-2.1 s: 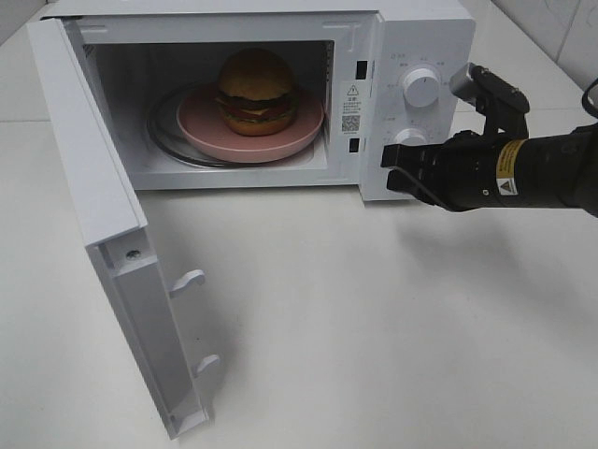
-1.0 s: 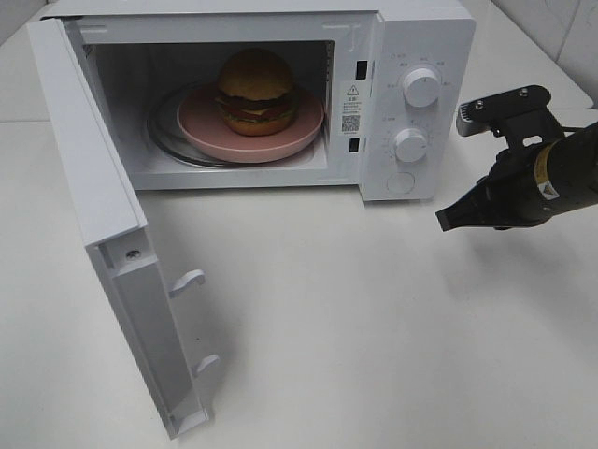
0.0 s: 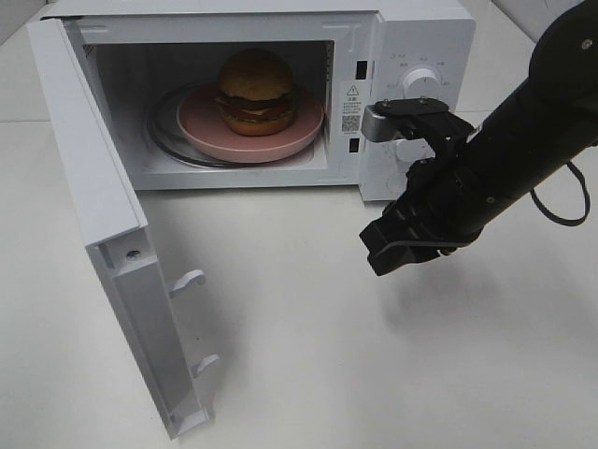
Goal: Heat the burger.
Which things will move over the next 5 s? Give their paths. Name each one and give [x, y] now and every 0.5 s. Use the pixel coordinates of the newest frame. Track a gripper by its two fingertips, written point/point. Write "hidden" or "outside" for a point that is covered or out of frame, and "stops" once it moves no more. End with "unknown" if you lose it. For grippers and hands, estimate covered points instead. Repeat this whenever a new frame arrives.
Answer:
right gripper: [377, 273]/[364, 239] [331, 239]/[321, 224] [280, 220]/[264, 205] [273, 220]/[243, 200] [272, 199]/[246, 178] [259, 181]/[257, 140] [258, 188]/[259, 133] [264, 190]/[265, 133] [278, 198]/[277, 135] [288, 198]/[285, 136] [287, 183]/[285, 147]

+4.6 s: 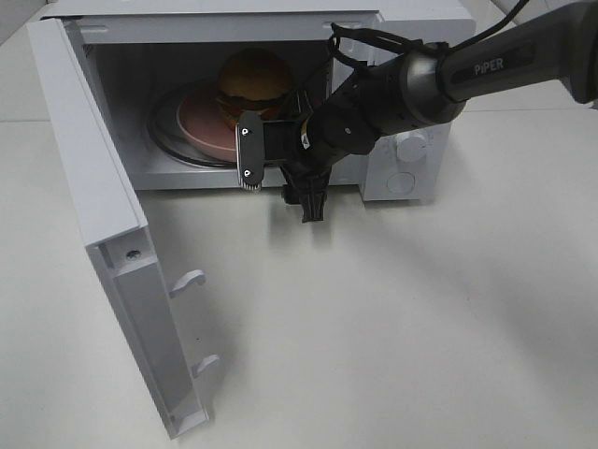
pink plate: [250, 122] [249, 119] [248, 119] [247, 124] [240, 141] [266, 173] [311, 217] [356, 251] [423, 246] [501, 239] [522, 262]
burger: [257, 93] [264, 95] [269, 96] [272, 100] [277, 115] [300, 138] [342, 175] [387, 207] [460, 209] [541, 212] [562, 239]
right gripper: [290, 197]/[287, 137] [286, 179]/[285, 149] [285, 170]/[285, 156] [289, 170]/[287, 158] [296, 178]/[292, 166] [336, 202]/[332, 188] [393, 242]/[389, 228] [445, 275]/[442, 261] [502, 282]/[499, 267] [568, 284]/[566, 269] [580, 308]/[579, 293]

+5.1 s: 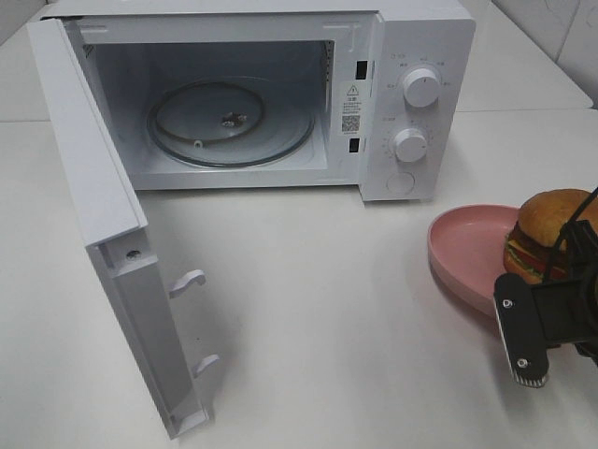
right gripper: [579, 313]/[578, 298] [565, 320]/[564, 305] [566, 340]/[565, 287] [560, 359]/[544, 321] outside outside outside outside outside outside outside

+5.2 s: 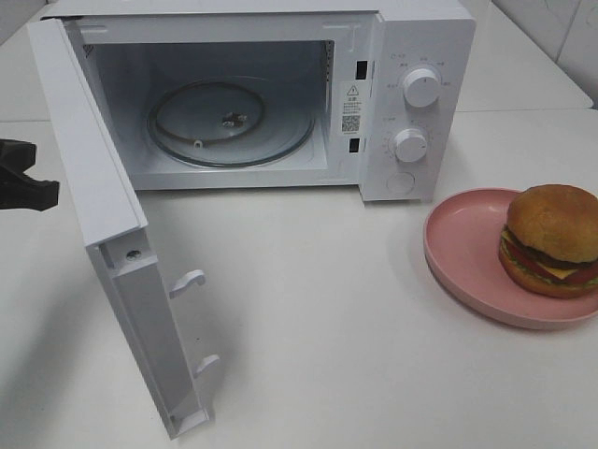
white microwave door: [114, 215] [178, 186] [218, 115] stops
left gripper: [56, 194]/[35, 153] [108, 183]/[92, 146] [201, 174]/[191, 128] [306, 157]/[290, 114] [322, 123]/[296, 98] [278, 76]/[241, 81] [207, 39]/[160, 65] outside outside outside outside

